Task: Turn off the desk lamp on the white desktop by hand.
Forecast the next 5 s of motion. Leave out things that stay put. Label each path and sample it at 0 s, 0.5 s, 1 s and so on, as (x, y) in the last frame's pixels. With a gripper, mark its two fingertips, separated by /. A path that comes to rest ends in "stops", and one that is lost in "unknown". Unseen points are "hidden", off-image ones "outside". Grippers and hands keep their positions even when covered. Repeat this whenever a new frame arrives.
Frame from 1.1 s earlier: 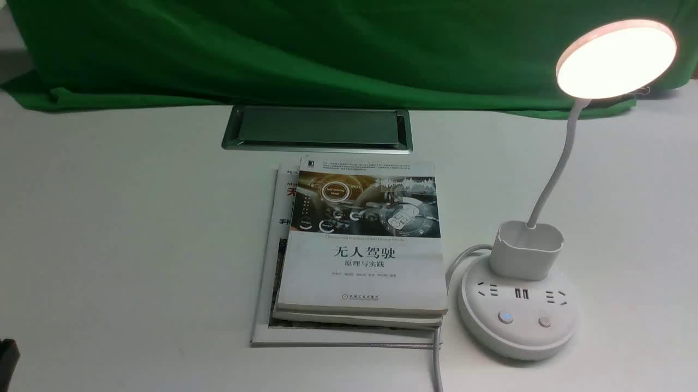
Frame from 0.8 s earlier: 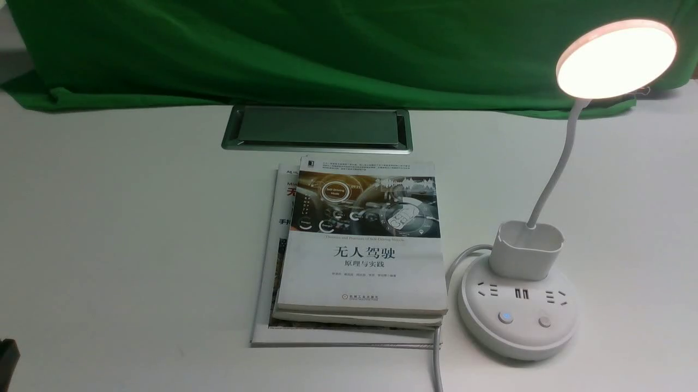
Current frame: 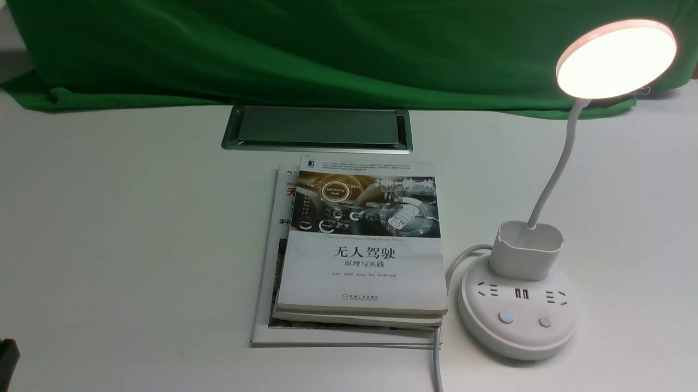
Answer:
robot's right gripper: outside outside outside (567, 318)/(570, 317) (543, 310)/(547, 309) (546, 316)/(549, 315) (538, 324)/(541, 323) (544, 313)/(547, 312) (546, 311)/(549, 310) (603, 302)/(606, 301) (644, 251)/(648, 250)

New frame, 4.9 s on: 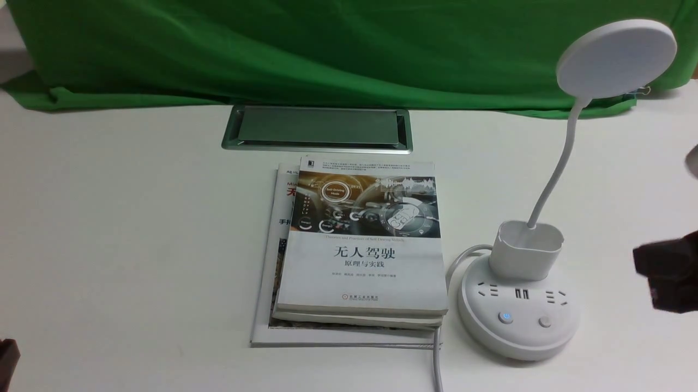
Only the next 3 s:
robot's right gripper: (640, 259)/(644, 258) outside outside stops

